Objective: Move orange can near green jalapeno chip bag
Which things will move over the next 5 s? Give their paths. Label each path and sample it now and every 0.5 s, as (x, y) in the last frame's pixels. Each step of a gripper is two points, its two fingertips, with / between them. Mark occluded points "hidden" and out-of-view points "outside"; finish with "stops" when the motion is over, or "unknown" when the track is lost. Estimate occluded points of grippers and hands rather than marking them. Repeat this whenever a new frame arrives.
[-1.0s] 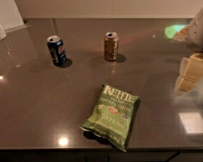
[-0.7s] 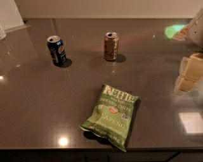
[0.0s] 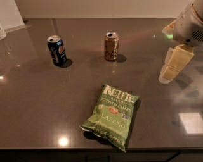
robot gripper: (163, 82)/(164, 32) (149, 72)/(155, 28) (134, 61)/(147, 24) (125, 53)/(141, 21) (117, 49)/(135, 22) (112, 52)/(129, 25) (108, 54)/(124, 28) (106, 52)/(120, 32) (107, 48)/(114, 38) (109, 46)/(115, 36) (110, 45)/(117, 34)

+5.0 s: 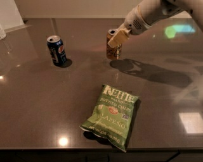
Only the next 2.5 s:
orange can: (114, 44) (114, 51) (113, 61) (114, 65) (114, 68) (115, 70)
robot gripper: (110, 45)/(117, 34) (111, 53)/(117, 41) (110, 62)/(116, 50) (110, 66)/(116, 53) (111, 70)/(116, 55) (111, 73)/(116, 57)

